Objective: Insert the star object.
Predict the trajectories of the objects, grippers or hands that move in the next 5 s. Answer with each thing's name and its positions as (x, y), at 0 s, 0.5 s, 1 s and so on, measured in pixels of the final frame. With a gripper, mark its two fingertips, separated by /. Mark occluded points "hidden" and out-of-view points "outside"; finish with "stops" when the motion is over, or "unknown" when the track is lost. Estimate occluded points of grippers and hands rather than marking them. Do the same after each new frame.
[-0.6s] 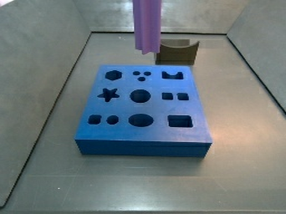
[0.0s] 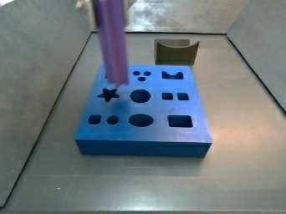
purple star-shaped peg: (113, 42) (107, 52) (102, 59) (102, 59) (101, 58) (103, 60) (103, 58) (102, 58) (103, 60) (105, 70) (107, 83)
gripper: (121, 23)/(97, 26) (108, 43)/(85, 46) (110, 45)/(88, 48) (109, 45)/(87, 48) (110, 43)/(88, 46) (110, 45)/(87, 48) (112, 43)/(90, 47) (109, 43)/(87, 47) (110, 44)/(88, 48) (113, 55)/(92, 59) (115, 70)/(95, 74)

